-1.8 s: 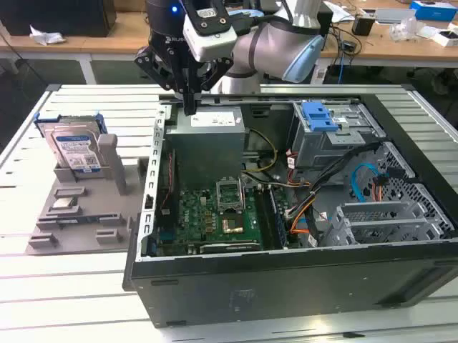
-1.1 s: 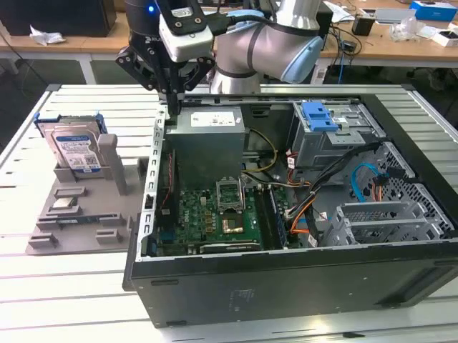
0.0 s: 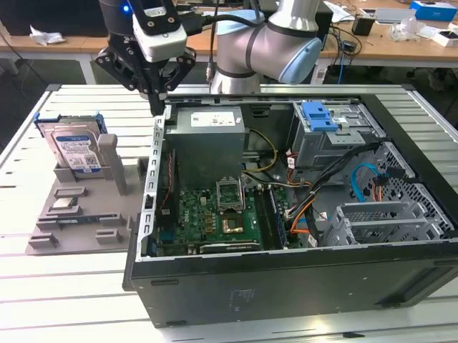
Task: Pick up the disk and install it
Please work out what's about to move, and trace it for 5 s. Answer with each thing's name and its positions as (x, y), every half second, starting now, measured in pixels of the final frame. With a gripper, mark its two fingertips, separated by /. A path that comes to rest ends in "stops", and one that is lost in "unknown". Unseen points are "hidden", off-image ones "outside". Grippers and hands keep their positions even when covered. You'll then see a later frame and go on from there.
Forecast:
gripper: (156, 111)/(156, 111) (149, 111)/(149, 111) (143, 111)/(143, 111) (136, 111)/(135, 111) (128, 112)/(127, 112) (118, 112)/(117, 112) (107, 112)/(106, 112) (99, 112)/(99, 112) (92, 112)/(91, 112) (84, 112)/(83, 112) (76, 112)/(75, 112)

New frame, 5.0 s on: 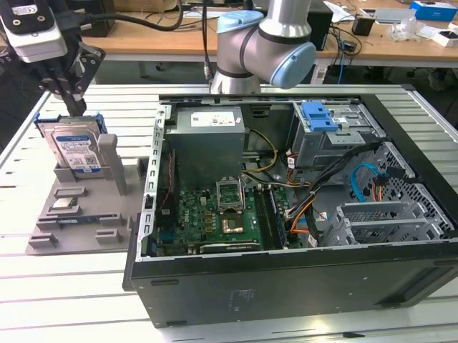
gripper: (76, 112)/(75, 112) (67, 112)/(67, 112) (59, 113)/(59, 113) (51, 114)/(50, 114) (43, 116)/(43, 116) (34, 116)/(34, 116) (30, 116)/(29, 116) (32, 115)/(31, 115) stops

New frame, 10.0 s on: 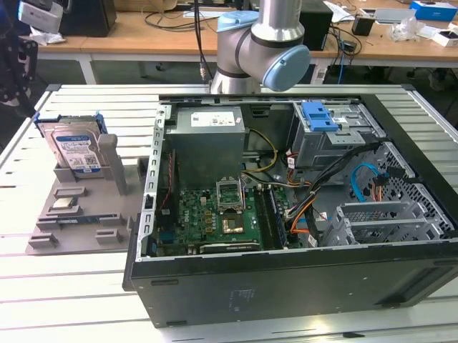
gripper: (26, 114)/(26, 114) (25, 114)/(25, 114) (25, 114)/(25, 115) (26, 113)/(24, 116) (30, 107)/(19, 121) (33, 104)/(19, 121) (39, 102)/(26, 119) (44, 105)/(33, 121) (49, 108)/(40, 124) (55, 111)/(47, 126) (61, 118)/(55, 133)

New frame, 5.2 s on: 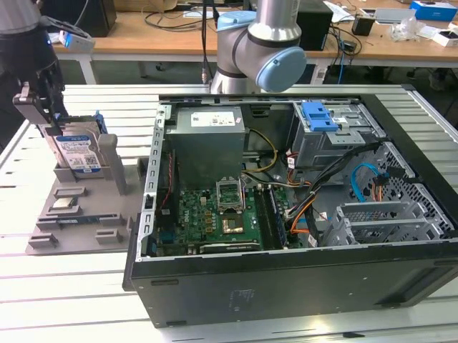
hard disk in blue caddy: (77, 146) (77, 146) (77, 146) (77, 146) (77, 145) (78, 145) (78, 144) (78, 145) (77, 143) (75, 138) (73, 132)
gripper: (62, 119)/(56, 135) (64, 124)/(59, 139) (65, 126)/(60, 142) (65, 129)/(61, 140) (65, 130)/(61, 140) (65, 130)/(61, 140) (65, 130)/(61, 140) (66, 130)/(61, 139) (65, 130)/(61, 139) (62, 123)/(57, 132) (59, 116)/(54, 125)

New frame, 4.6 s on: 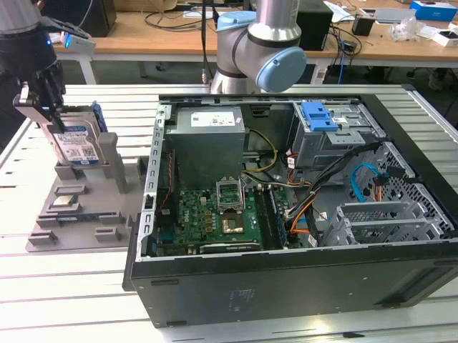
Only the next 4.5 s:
hard disk in blue caddy: (75, 136) (73, 130) (70, 124) (67, 117) (62, 104) (57, 92) (52, 79) (47, 67) (42, 54) (38, 42)
gripper: (61, 122)/(57, 131) (58, 114)/(54, 124) (56, 108)/(51, 117) (51, 99)/(46, 108) (46, 87)/(40, 96) (39, 73)/(33, 82) (33, 61)/(27, 69) (26, 46)/(19, 54) (19, 30)/(11, 37) (10, 12)/(2, 19)

